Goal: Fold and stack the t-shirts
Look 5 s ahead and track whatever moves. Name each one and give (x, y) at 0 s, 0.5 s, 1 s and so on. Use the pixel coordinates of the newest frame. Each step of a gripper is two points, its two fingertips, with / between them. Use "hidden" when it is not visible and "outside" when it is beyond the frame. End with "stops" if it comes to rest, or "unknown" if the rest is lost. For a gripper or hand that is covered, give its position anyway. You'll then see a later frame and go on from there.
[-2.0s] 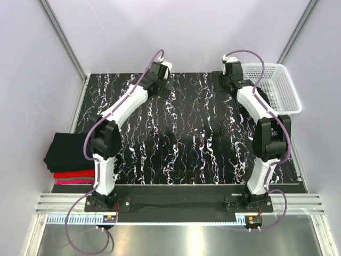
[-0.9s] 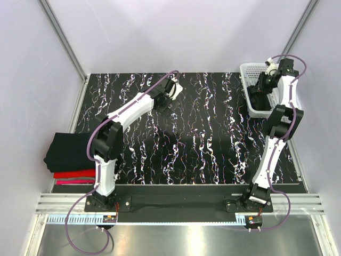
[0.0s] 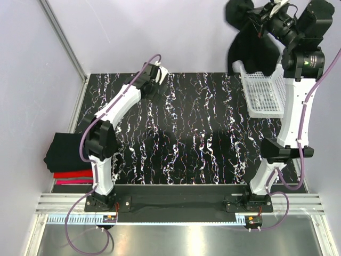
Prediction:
black t-shirt with white label: (251, 43) (203, 118) (198, 124) (198, 124) (199, 125) (193, 118) (180, 71) (184, 99) (185, 103) stops
left gripper: (150, 99)/(157, 102) (145, 99)/(152, 103) (140, 108)/(148, 112) (134, 118)/(142, 121) (135, 113)/(144, 117) (135, 109)/(144, 112) (134, 97)/(143, 99) (142, 113)/(150, 116) (142, 116)/(149, 119) (135, 110)/(142, 114) (124, 107)/(132, 109)
right gripper: (248, 13)/(250, 15) (224, 71)/(233, 74) (206, 102)/(214, 105) (182, 109)/(189, 111) (185, 107)/(188, 109) (185, 79)/(187, 80) (201, 52)/(203, 55) (208, 111)/(213, 115) (209, 110)/(215, 115) (202, 105)/(209, 110) (178, 107)/(186, 112)

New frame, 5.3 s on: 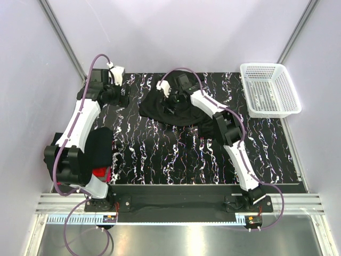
black t-shirt with white label: (184, 103) (184, 103) (186, 105) (184, 115) (182, 123) (182, 123) (182, 123) (182, 123) (184, 121) stops
left gripper: (117, 105)/(126, 107) (118, 102)/(127, 104) (114, 94)/(123, 96) (121, 95)/(130, 98) (127, 97)/(136, 100) (128, 102)/(136, 105) (130, 103)/(139, 106) (130, 105)/(138, 109) (130, 114)/(138, 119) (136, 123)/(142, 127) (142, 126)/(146, 129)
right gripper: (165, 108)/(173, 113) (165, 110)/(172, 113) (166, 77)/(168, 79) (189, 92)/(194, 95) (206, 107)/(213, 111) (195, 118)/(204, 122) (198, 126)/(206, 129) (200, 127)/(205, 128) (201, 104)/(204, 105) (204, 91)/(206, 92) (206, 90)/(208, 91)

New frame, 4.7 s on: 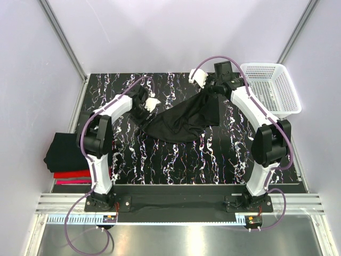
black t-shirt with white label: (186, 119) (186, 119) (176, 114) (182, 118) (189, 122) (190, 123) (190, 123) (190, 123) (189, 124) (187, 125) (187, 125)
left gripper: (139, 125)/(144, 130) (145, 126)/(148, 128) (136, 106)/(138, 107) (136, 106)/(139, 107) (136, 106)/(140, 108) (132, 106)/(137, 108) (132, 108)/(136, 110) (131, 109)/(135, 112) (131, 110)/(134, 112) (129, 106)/(131, 107) (129, 100)/(131, 101)
right gripper: (205, 90)/(207, 91) (207, 90)/(209, 91) (221, 88)/(224, 89) (223, 91)/(225, 92) (224, 94)/(226, 95) (224, 93)/(226, 94) (224, 93)/(226, 94) (224, 93)/(226, 94) (224, 102)/(227, 104) (223, 119)/(229, 122) (222, 112)/(227, 113)

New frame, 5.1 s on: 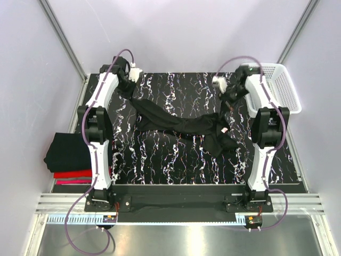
black t-shirt with white label: (187, 125) (186, 101) (181, 94) (181, 109) (182, 112) stops
left gripper: (129, 99)/(131, 100) (124, 66)/(126, 66) (118, 72)/(122, 72) (121, 115)/(127, 117) (125, 123)/(131, 126) (128, 126)/(135, 130) (131, 124)/(137, 127) (132, 124)/(138, 127) (132, 124)/(138, 127) stops
right gripper: (222, 108)/(226, 108) (238, 69)/(240, 70) (239, 81)/(243, 83) (224, 116)/(231, 118) (217, 108)/(224, 107) (209, 100)/(217, 99) stops

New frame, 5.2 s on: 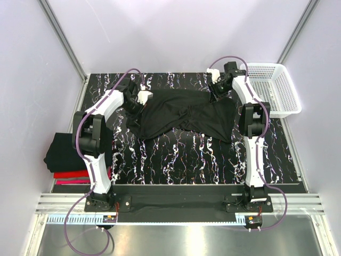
black t-shirt with white label: (183, 113) (183, 113) (183, 113) (188, 85) (185, 77) (180, 86) (195, 82) (185, 116) (180, 132) (178, 127) (177, 121)
left gripper: (134, 122)/(138, 124) (135, 122)/(137, 123) (135, 121)/(137, 122) (120, 72)/(122, 73) (110, 46)/(112, 45) (106, 45)/(108, 43) (67, 53)/(70, 52) (104, 74)/(106, 74) (126, 96)/(128, 96) (128, 92)/(130, 92) (127, 90)/(130, 90)
right gripper: (210, 101)/(217, 100) (212, 103)/(215, 102) (213, 100)/(216, 100) (246, 50)/(248, 52) (265, 20)/(267, 23) (273, 17)/(275, 20) (325, 40)/(327, 43) (277, 54)/(279, 56) (237, 69)/(239, 71) (220, 64)/(222, 65) (215, 66)/(217, 67)

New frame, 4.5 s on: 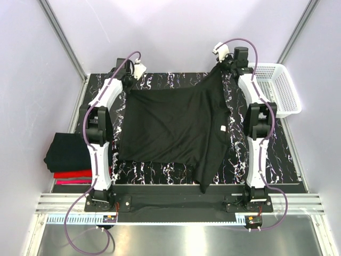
black t-shirt with white label: (177, 127) (177, 120) (176, 119) (176, 119) (176, 122) (176, 124) (175, 127) stops
left gripper: (128, 91)/(130, 91) (127, 89)/(130, 89) (127, 90)/(129, 90) (126, 87)/(129, 88) (125, 94)/(127, 95) (122, 93)/(124, 94) (118, 98)/(121, 99) (119, 104)/(121, 105) (118, 98)/(124, 100) (123, 110)/(129, 112) (124, 113)/(130, 115)
right gripper: (219, 63)/(221, 65) (215, 66)/(217, 67) (214, 70)/(216, 71) (214, 69)/(216, 70) (215, 83)/(217, 84) (217, 85)/(219, 86) (219, 93)/(221, 94) (220, 102)/(223, 103) (215, 97)/(222, 99) (202, 106)/(210, 105) (201, 103)/(209, 101)

